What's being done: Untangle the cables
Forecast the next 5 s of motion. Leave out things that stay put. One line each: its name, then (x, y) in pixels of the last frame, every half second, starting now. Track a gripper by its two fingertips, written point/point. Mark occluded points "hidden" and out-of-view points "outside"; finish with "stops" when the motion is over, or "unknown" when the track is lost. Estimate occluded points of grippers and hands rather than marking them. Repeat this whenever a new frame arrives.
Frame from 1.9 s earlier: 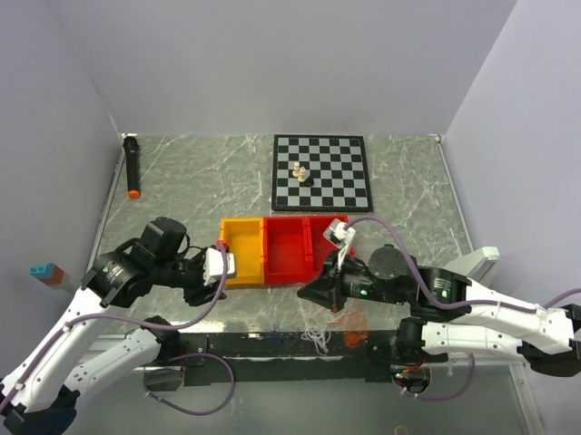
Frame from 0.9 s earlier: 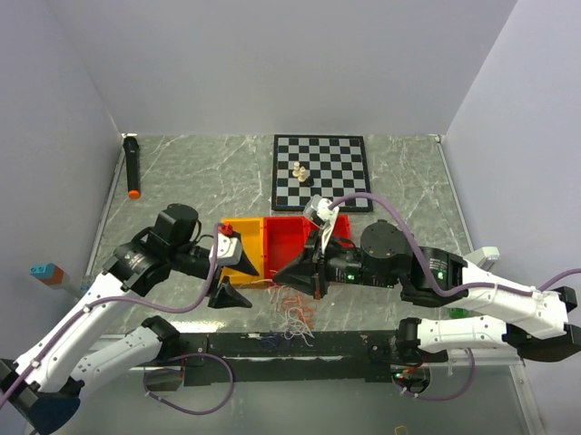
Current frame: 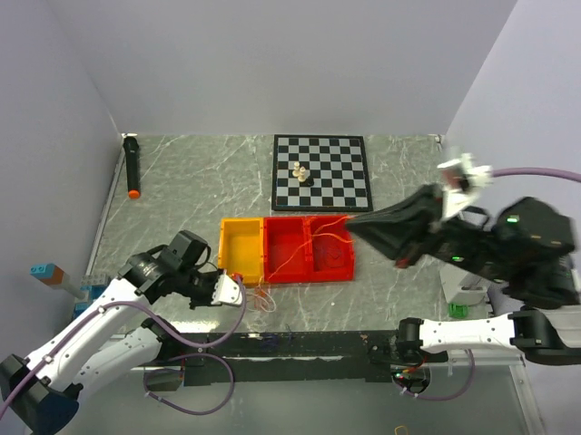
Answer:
white cable: (260, 300) (272, 295) (285, 290) (285, 285) (241, 279) (219, 245) (195, 203) (107, 134) (89, 136) (203, 177) (237, 209)
white cable: (263, 303) (258, 308) (253, 313) (248, 317) (247, 315) (245, 313) (245, 313) (242, 317) stops
orange cable: (307, 247) (340, 238) (374, 229) (382, 230) (308, 263) (293, 297) (298, 307) (298, 312) (293, 325) (287, 310) (289, 300)
orange cable: (261, 294) (292, 296) (322, 298) (332, 301) (277, 307) (256, 306) (254, 306) (247, 304) (242, 314) stops
robot's left gripper: (227, 302)/(227, 302) (209, 306)/(209, 307) (206, 305)/(206, 305) (226, 258)/(226, 259) (201, 195)/(202, 196) (164, 156)/(165, 156) (147, 125)/(148, 126) (40, 40)/(41, 40) outside (169, 114)/(170, 115) (222, 152)/(223, 152)
robot's right gripper: (337, 221)/(337, 221) (411, 194)/(411, 194) (466, 174)/(466, 174) (385, 208)/(385, 208) (333, 271)/(333, 271) (329, 311)/(329, 311) (338, 319)/(338, 319) (334, 323)/(334, 323) (337, 332)/(337, 332) (329, 313)/(329, 313) (328, 298)/(328, 298)

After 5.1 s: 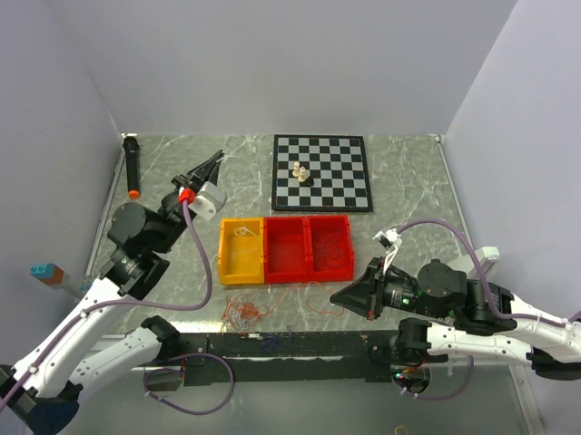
white cable: (240, 212) (248, 212) (245, 226) (242, 239) (246, 239) (246, 243) (244, 251) hidden (244, 251) stops
orange cable: (290, 299) (290, 300) (290, 302) (290, 303) (290, 303) (290, 303) (290, 303) (290, 302) (291, 297) (286, 285) (274, 278)
robot's left gripper: (223, 152)/(223, 152) (229, 152)/(230, 153) (224, 161)/(224, 162) (229, 202)/(230, 203) (231, 226)/(232, 227) (227, 236)/(227, 236) (233, 247)/(234, 248) (242, 243)/(245, 249) (243, 219)/(258, 249) (255, 259)/(254, 296) (257, 288)/(246, 320)
robot's right gripper: (328, 297)/(328, 297) (330, 297)/(330, 297) (332, 300)/(332, 300) (330, 301)/(330, 301) (331, 300)/(331, 300) (329, 301)/(329, 301) (329, 301)/(329, 301) (331, 300)/(331, 300) (330, 295)/(330, 295) (317, 277)/(317, 277) (301, 270)/(301, 270)

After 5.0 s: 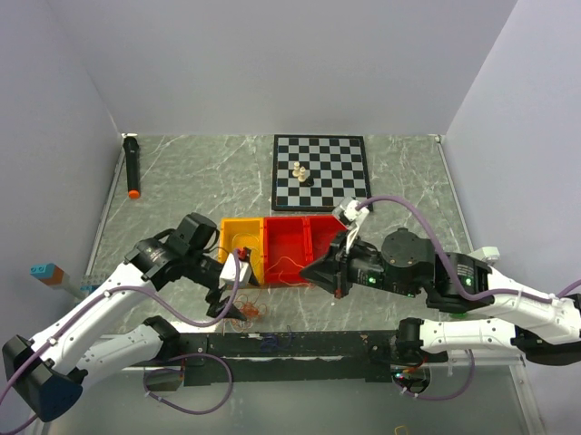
orange cable: (274, 278) (279, 272) (269, 270) (268, 259) (263, 252) (253, 247) (249, 242) (255, 233) (263, 236) (264, 239) (250, 235)
orange cable: (246, 312) (248, 309) (251, 304) (258, 284) (255, 272) (247, 276) (242, 276) (249, 261) (265, 263) (274, 263) (255, 258)
robot's left gripper: (258, 286)/(247, 319) (260, 295)/(256, 308) (263, 279)/(263, 280) (252, 254)/(252, 254) (248, 239)/(248, 239) (248, 229)/(248, 230) (249, 221)/(249, 221) (249, 187)/(249, 188) (251, 185)/(252, 185) (243, 200)/(243, 200) (246, 200)/(246, 200)
robot's right gripper: (300, 271)/(300, 271) (303, 264)/(303, 264) (303, 270)/(311, 259) (287, 297)/(303, 272) (261, 304)/(276, 276) (244, 279)/(265, 253) (230, 274)/(248, 256) (244, 286)/(261, 271) (265, 280)/(281, 266) (279, 262)/(298, 240) (277, 268)/(296, 239)

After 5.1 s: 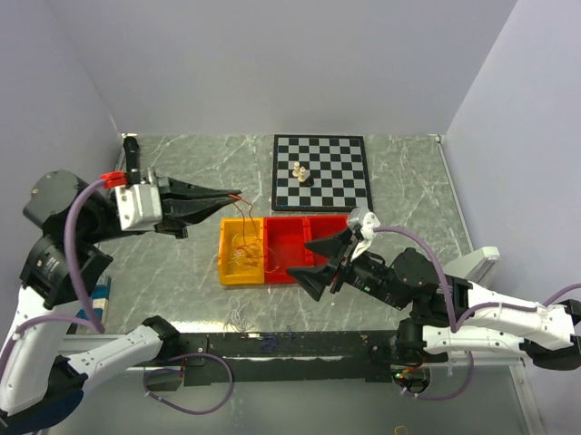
orange cable: (247, 234) (238, 230) (252, 227) (234, 220) (245, 214) (231, 216) (237, 211) (234, 206) (251, 196) (246, 194) (216, 215)
orange cable: (251, 256) (235, 256) (258, 248) (230, 247) (252, 242) (230, 245) (247, 245) (247, 246) (267, 253) (264, 258) (212, 282)
robot's left gripper: (241, 194)/(241, 194) (232, 186)/(232, 187) (230, 180)/(230, 180) (229, 170)/(230, 171) (221, 161)/(222, 162) (220, 160)/(221, 161) (223, 158)/(223, 159) (221, 154)/(221, 155) (212, 125)/(212, 126) (210, 116)/(210, 117) (220, 143)/(221, 144)
robot's right gripper: (285, 268)/(302, 244) (284, 262)/(299, 245) (263, 273)/(274, 255) (255, 251)/(256, 250) (284, 265)/(284, 265) (262, 265)/(275, 251) (240, 257)/(252, 240) (245, 248)/(245, 248) (275, 270)/(275, 270) (297, 293)/(306, 287) (265, 267)/(277, 255)

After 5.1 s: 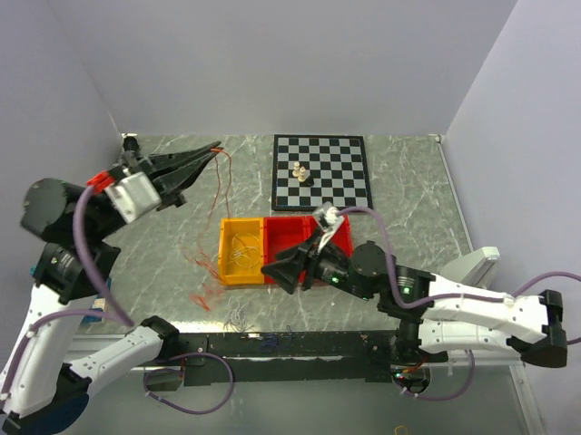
orange cable: (213, 217) (218, 167) (203, 183) (203, 186) (200, 183) (208, 156) (193, 174) (193, 175) (195, 178) (203, 183) (209, 186)
orange cable: (207, 285) (229, 195) (208, 227) (208, 233) (207, 226) (225, 191) (196, 227) (195, 228) (196, 226) (206, 234) (213, 239)
robot's left gripper: (222, 143)/(222, 143) (204, 123)/(205, 123) (189, 117)/(189, 117) (186, 121)/(186, 121) (185, 115)/(185, 115) (183, 109)/(184, 109) (181, 105)/(182, 105) (193, 105)/(193, 105) (185, 105)/(185, 105) (183, 104)/(183, 104) (204, 112)/(204, 112)
robot's right gripper: (262, 268)/(274, 255) (258, 272)/(270, 258) (258, 273)/(274, 257) (236, 269)/(253, 254) (203, 249)/(221, 236) (195, 237)/(216, 228) (180, 211)/(203, 206) (187, 203)/(194, 203) (206, 209)/(206, 209) (219, 216)/(219, 216) (212, 224)/(212, 224)

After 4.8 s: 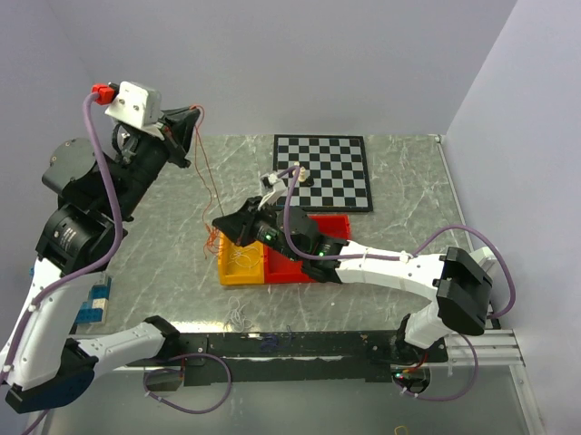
orange cable: (208, 186) (210, 186) (211, 186) (210, 188) (208, 189) (207, 184) (213, 172) (214, 170) (173, 138) (174, 98) (178, 144)
orange cable: (212, 239) (214, 240) (214, 241) (211, 244) (208, 245) (210, 239) (227, 220) (236, 220) (265, 259) (294, 275) (291, 252)
robot's left gripper: (196, 108)/(197, 108) (212, 117)/(212, 117) (211, 115)/(211, 115) (208, 112)/(208, 113) (204, 109)/(205, 109) (200, 104)/(200, 105) (193, 99)/(194, 99) (189, 95)/(189, 95) (130, 49)/(131, 50) (124, 24)/(125, 24) (141, 62)/(141, 62)
robot's right gripper: (214, 221)/(214, 221) (212, 226)/(213, 225) (211, 226)/(216, 224) (209, 228)/(217, 225) (210, 229)/(217, 227) (216, 240)/(224, 236) (221, 239)/(221, 239) (239, 246)/(239, 246) (282, 289)/(282, 289) (309, 301)/(309, 301) (292, 254)/(292, 254)

